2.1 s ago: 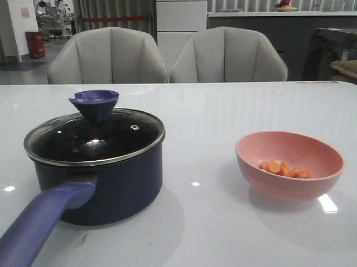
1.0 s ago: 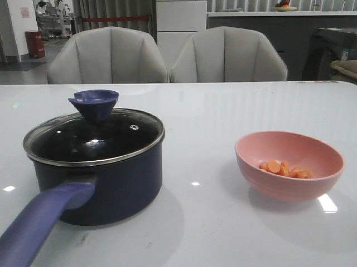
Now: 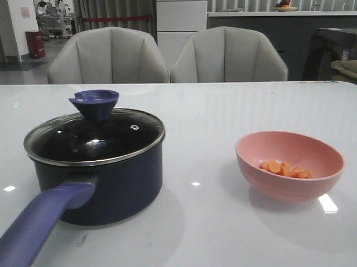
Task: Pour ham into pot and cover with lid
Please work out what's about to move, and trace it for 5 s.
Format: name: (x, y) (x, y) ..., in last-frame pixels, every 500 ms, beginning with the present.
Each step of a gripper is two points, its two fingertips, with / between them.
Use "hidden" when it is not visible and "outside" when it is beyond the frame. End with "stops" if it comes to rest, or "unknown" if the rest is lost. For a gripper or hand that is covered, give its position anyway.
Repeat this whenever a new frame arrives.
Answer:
robot's left gripper: outside outside outside outside (47, 37)/(96, 22) (85, 75)/(133, 66) (89, 98)/(139, 93) (96, 101)/(137, 96) (98, 107)/(136, 103) (107, 98)/(144, 93) (109, 98)/(141, 94)

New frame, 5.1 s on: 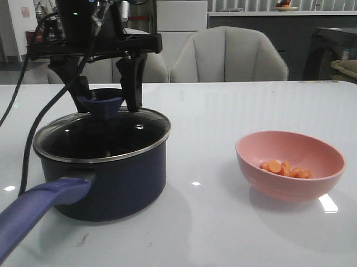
glass lid with blue knob: (102, 131) (102, 128) (73, 120) (37, 110) (9, 111) (3, 148) (4, 169) stops
robot's left gripper: (109, 99)/(141, 95) (108, 96)/(140, 93) (103, 68)/(134, 63) (45, 47)/(75, 41) outside outside outside outside outside outside outside

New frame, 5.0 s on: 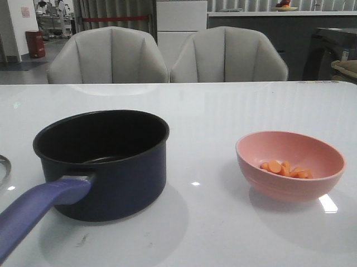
pink bowl: (290, 166) (290, 166) (290, 166) (290, 166) (290, 166) (289, 166) (277, 147) (242, 114) (183, 80) (123, 46) (88, 37)
orange ham slices: (286, 171) (286, 171) (286, 171) (286, 171) (285, 171) (284, 170) (274, 153) (241, 127) (186, 102) (131, 77) (98, 78)
robot's right gripper: outside outside outside outside (326, 117)/outside (312, 154)/(342, 156) (318, 159)/(330, 159) (260, 69)/(270, 70) (173, 24)/(183, 23) (141, 4)/outside (126, 4)/outside

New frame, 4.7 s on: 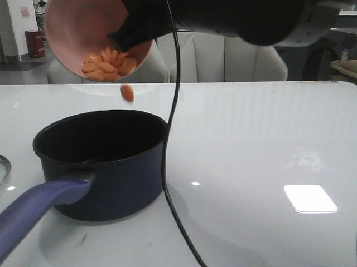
pink bowl: (99, 32) (82, 38) (80, 34) (120, 41) (197, 63) (265, 121) (279, 165) stops
orange ham slices: (109, 67) (94, 83) hidden hidden hidden hidden hidden hidden hidden hidden hidden
robot's right gripper: (130, 2)/outside (111, 5)/outside outside (161, 25)/(172, 22) (231, 50)/(242, 50) (310, 125)/(321, 124) (307, 160)/(325, 160) (310, 106)/(337, 107) outside outside outside

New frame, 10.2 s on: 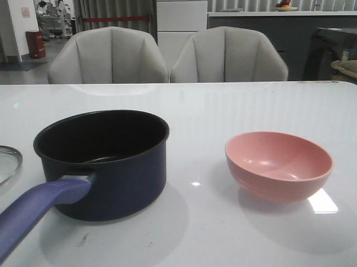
glass lid with blue knob: (9, 164) (10, 135) (11, 107) (21, 86) (67, 98) (82, 112) (94, 123) (97, 124) (110, 127) (111, 131) (112, 131)
dark blue pot with handle: (96, 171) (96, 171) (96, 171) (96, 171) (96, 171) (96, 171) (96, 171) (98, 171) (103, 170) stops
robot's left gripper: outside outside outside outside (61, 64)/(87, 65) (93, 92)/(117, 94) (98, 93)/(122, 96) (102, 93)/(126, 96) (115, 94)/(139, 97) (118, 95)/(151, 97) (95, 42)/(130, 43)

